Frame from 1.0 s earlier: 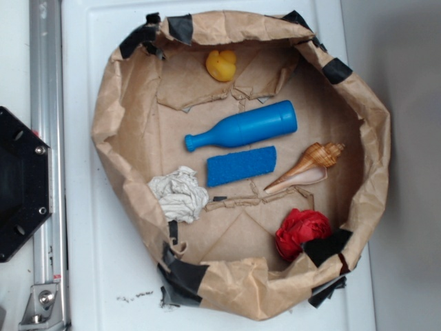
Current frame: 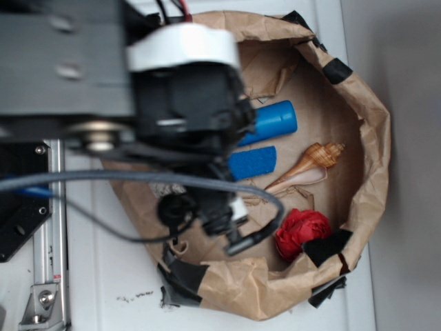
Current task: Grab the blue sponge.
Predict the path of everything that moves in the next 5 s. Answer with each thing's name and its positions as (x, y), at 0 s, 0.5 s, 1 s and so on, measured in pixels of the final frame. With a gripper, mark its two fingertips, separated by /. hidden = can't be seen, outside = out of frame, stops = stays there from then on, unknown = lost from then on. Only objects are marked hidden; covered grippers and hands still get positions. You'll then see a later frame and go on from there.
blue sponge: (241, 166) (241, 166) (242, 169) (243, 181) (243, 185) (244, 181) (244, 180) (244, 180) (244, 180) (245, 182) (246, 185)
blue plastic bottle: (244, 128) (244, 128) (252, 124) (255, 115) (256, 112) hidden (256, 110) hidden (259, 111) (260, 115) (259, 119)
red crumpled ball: (302, 235) (302, 235) (302, 236) (301, 239) (296, 242) (301, 237) stops
black robot gripper: (189, 141)/(207, 203) (219, 140)/(227, 196) (240, 142)/(249, 200) (246, 150)/(252, 214) (244, 157)/(245, 217) (247, 150)/(252, 205) (254, 128)/(258, 199) (242, 133)/(245, 199) (250, 143)/(248, 205) (257, 150)/(253, 211) (261, 156)/(256, 214)

